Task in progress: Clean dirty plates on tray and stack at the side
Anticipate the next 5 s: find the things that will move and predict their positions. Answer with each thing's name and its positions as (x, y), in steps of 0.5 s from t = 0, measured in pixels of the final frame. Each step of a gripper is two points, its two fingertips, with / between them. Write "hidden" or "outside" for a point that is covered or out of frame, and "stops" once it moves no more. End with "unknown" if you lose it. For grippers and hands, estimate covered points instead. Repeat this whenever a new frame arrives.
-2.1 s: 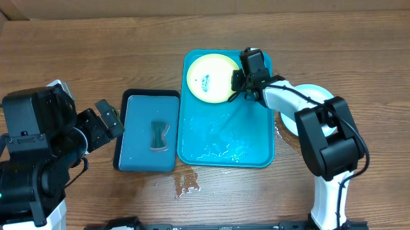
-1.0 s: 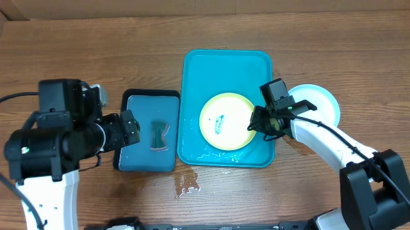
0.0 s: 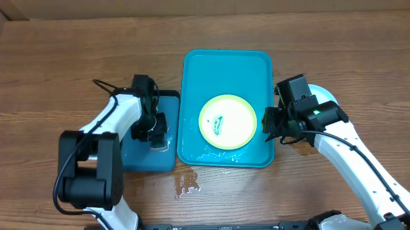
dark green sponge: (159, 137) (156, 140) (153, 137) (157, 121) (192, 101) (211, 113) (207, 121) (207, 117) (220, 120) (221, 127) (207, 121)
robot's left gripper: (155, 139)/(160, 137) (156, 139)/(156, 139) (151, 136)/(151, 136) (151, 110)/(151, 110) (196, 90)/(196, 90) (220, 110)/(220, 110) (218, 121)/(218, 121) (199, 117)/(199, 117) (238, 112)/(238, 112) (220, 130)/(220, 130) (196, 120)/(196, 120)
robot's right gripper: (263, 123)/(276, 125) (267, 118)/(282, 121) (260, 124)/(271, 126) (254, 125)/(261, 126) (248, 119)/(256, 120) (251, 124)/(252, 124) stops

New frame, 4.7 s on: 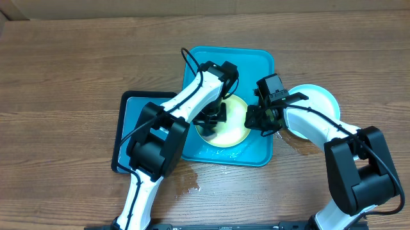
yellow plate: (224, 120) (223, 116) (224, 114) (226, 115) (225, 118) (220, 120) (220, 122) (222, 123) (212, 114) (184, 109) (146, 116)
dark green sponge: (209, 127) (205, 118) (215, 112) (237, 113) (218, 118) (204, 120) (183, 113) (160, 126) (149, 138) stops
robot's left gripper: (205, 127)/(205, 127) (195, 115)/(195, 115) (211, 103)/(211, 103) (247, 110)/(247, 110) (217, 114)/(217, 114) (194, 117)/(194, 117) (189, 104)/(189, 104) (142, 116)/(143, 116) (130, 132)/(153, 124) (90, 111)/(127, 93) (82, 122)/(121, 104)
robot's right gripper: (251, 124)/(251, 124) (248, 124)/(248, 124) (253, 123)/(253, 123) (253, 123)/(253, 123) (253, 123)/(253, 123) (248, 124)/(248, 124) (250, 125)/(250, 125) (250, 125)/(250, 125) (257, 134)/(257, 134) (204, 95)/(204, 95) (180, 109)/(180, 109)

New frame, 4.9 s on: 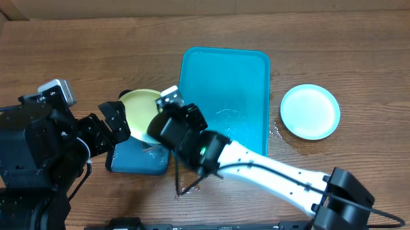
yellow plate: (146, 116) (147, 115) (147, 112) (150, 108) (154, 104) (158, 100) (185, 79) (301, 77) (315, 92) (311, 109) (310, 111)
robot's right gripper: (181, 108)/(181, 108) (180, 112)/(180, 112) (182, 110)/(182, 110) (181, 112)/(181, 112) (181, 112)/(182, 112) (188, 105)/(188, 105) (218, 84)/(218, 84) (338, 97)/(338, 97) (326, 125)/(334, 136) (285, 117)/(311, 119) (284, 139)/(314, 129)

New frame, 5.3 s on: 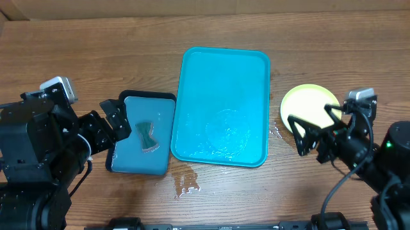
robot's left gripper: (83, 121)/(122, 103) (83, 121)/(122, 104) (83, 121)/(122, 104) (83, 121)/(122, 104) (77, 119)/(117, 102) (104, 119)/(139, 117) (120, 132)/(153, 133) (125, 135)/(156, 136) stops
robot's right gripper: (290, 116)/(324, 105) (281, 141)/(312, 129) (282, 138)/(313, 127) stops

